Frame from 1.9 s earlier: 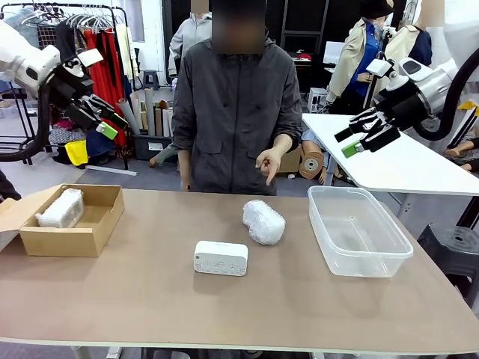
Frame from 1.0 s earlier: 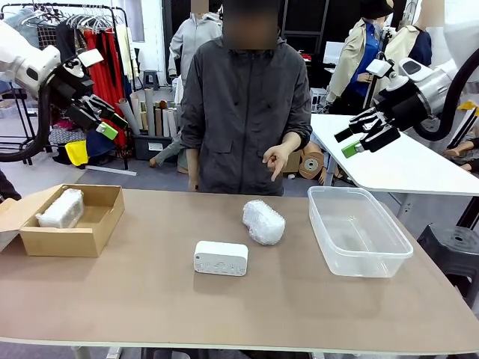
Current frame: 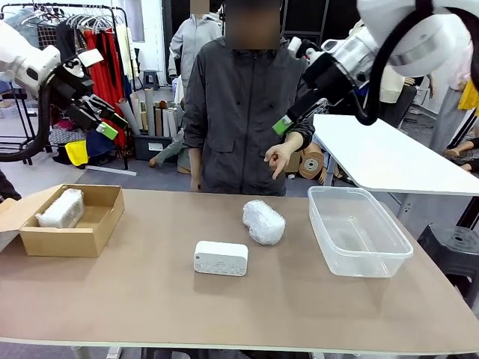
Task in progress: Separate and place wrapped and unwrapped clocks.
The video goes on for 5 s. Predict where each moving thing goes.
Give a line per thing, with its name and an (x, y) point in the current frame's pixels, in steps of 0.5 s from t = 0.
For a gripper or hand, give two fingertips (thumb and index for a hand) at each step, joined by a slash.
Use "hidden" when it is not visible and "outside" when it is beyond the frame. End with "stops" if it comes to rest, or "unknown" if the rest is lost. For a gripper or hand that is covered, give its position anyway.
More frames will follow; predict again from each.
hand on the left: (199, 190)/(196, 196) (200, 190)/(197, 196) (199, 190)/(196, 196) (198, 190)/(195, 196) (195, 190)/(192, 194) (189, 188)/(184, 191) stops
hand on the right: (265, 161)/(274, 179) (263, 159)/(271, 178) (260, 161)/(269, 179) (258, 161)/(267, 179) (257, 160)/(266, 179) (257, 162)/(264, 181) stops
robot's left gripper: (115, 136)/(125, 125) (115, 136)/(125, 125) (115, 136)/(125, 125) (115, 136)/(125, 125) (115, 136)/(125, 125) (115, 136)/(125, 125) (115, 135)/(125, 125) (115, 135)/(125, 125) (115, 135)/(125, 125) (115, 136)/(125, 126) (152, 168)/(153, 157)
robot's right gripper: (283, 131)/(275, 131) (288, 158)/(270, 154) (293, 177)/(273, 180) (283, 185)/(263, 192) (280, 180)/(259, 186) (274, 171)/(258, 180) (296, 152)/(291, 167) (326, 139)/(332, 153) (335, 136)/(344, 148) stops

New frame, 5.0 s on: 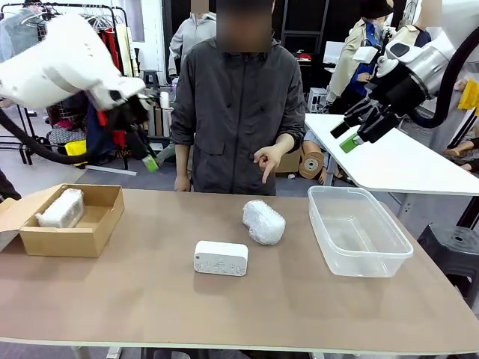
hand on the left: (188, 189)/(183, 192) (192, 189)/(187, 193) (194, 189)/(189, 193) (197, 189)/(193, 193) stops
hand on the right: (254, 162)/(263, 183) (256, 162)/(265, 183) (256, 162)/(264, 182) (257, 162)/(265, 182) (259, 162)/(266, 182) (260, 161)/(268, 181) (261, 161)/(269, 181) (262, 161)/(269, 181) (262, 161)/(269, 180) (263, 160)/(271, 179) (273, 166)/(278, 180)
robot's left gripper: (152, 168)/(153, 157) (186, 200)/(200, 187) (188, 203)/(210, 190) (188, 201)/(211, 189) (214, 202)/(235, 190) (232, 204)/(252, 192) (244, 211)/(267, 200) (250, 215)/(274, 204) (252, 222)/(276, 211) (251, 228)/(275, 218) (252, 228)/(274, 218)

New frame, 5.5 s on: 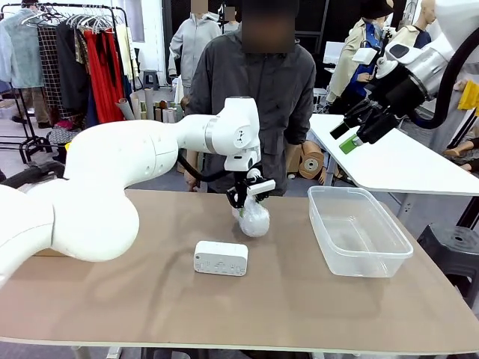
bubble-wrapped clock: (251, 215) (236, 187) (223, 151) (214, 124) (212, 120) (207, 115) (178, 90) (124, 64) (79, 82) (40, 108) (42, 111)
hand on the left: (198, 187)/(193, 191) (204, 179)/(201, 184) outside outside outside outside outside outside outside outside outside
robot's left gripper: (244, 216)/(258, 211) (229, 188)/(242, 183) (219, 152)/(229, 146) (208, 125)/(217, 117) (209, 125)/(217, 117) (205, 126)/(210, 118) (193, 98)/(190, 88) (131, 65)/(120, 53) (91, 57)/(77, 44) (53, 115)/(37, 99) (53, 117)/(37, 102)

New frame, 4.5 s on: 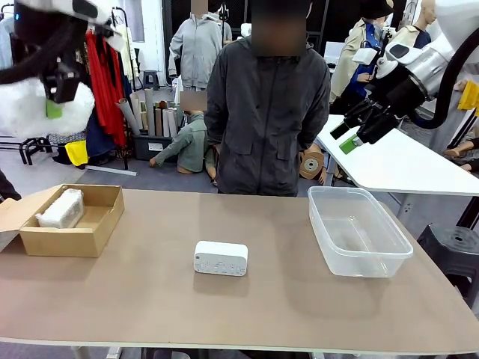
bubble-wrapped clock: (40, 108) (42, 111) (43, 114) (42, 143) (41, 172) (37, 187) (40, 187) (62, 193) (77, 201) (84, 209) (88, 213)
robot's left gripper: (53, 115)/(37, 99) (53, 117)/(37, 102) (57, 119)/(39, 106) (37, 148)/(14, 142) (43, 182)/(23, 179) (48, 187)/(29, 183) (51, 187)/(32, 184) (75, 195)/(57, 195) (85, 200)/(69, 199) (92, 212)/(77, 211) (97, 218)/(82, 217)

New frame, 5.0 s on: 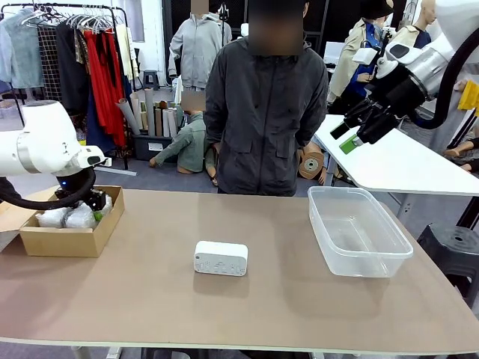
robot's left gripper: (97, 218)/(82, 217) (101, 218)/(81, 215) (107, 209)/(80, 205) (105, 203)/(79, 199) (106, 204)/(79, 200) (112, 206)/(87, 202) (142, 192)/(129, 191) (146, 178)/(148, 170) (149, 157)/(159, 146) (144, 143)/(156, 129) (131, 129)/(138, 114)

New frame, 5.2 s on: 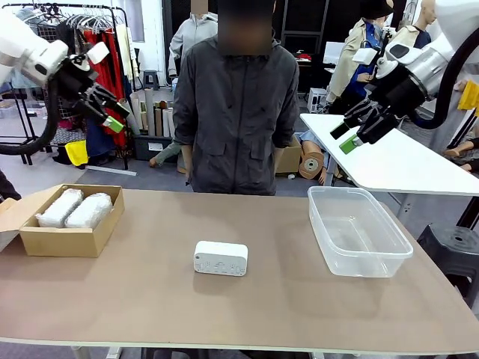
hand on the right: outside (278, 196)/(281, 201) (283, 190)/(287, 195) (264, 167)/(265, 174) (237, 178)/(243, 195) (237, 178)/(244, 197) stops
robot's right gripper: (333, 137)/(342, 149) (333, 137)/(342, 149) (333, 137)/(342, 149) (333, 137)/(342, 149) (333, 137)/(342, 149) (333, 137)/(342, 149) (333, 137)/(342, 149) (311, 153)/(319, 164) (287, 185)/(289, 193) (270, 204)/(271, 217) (249, 215)/(252, 231)

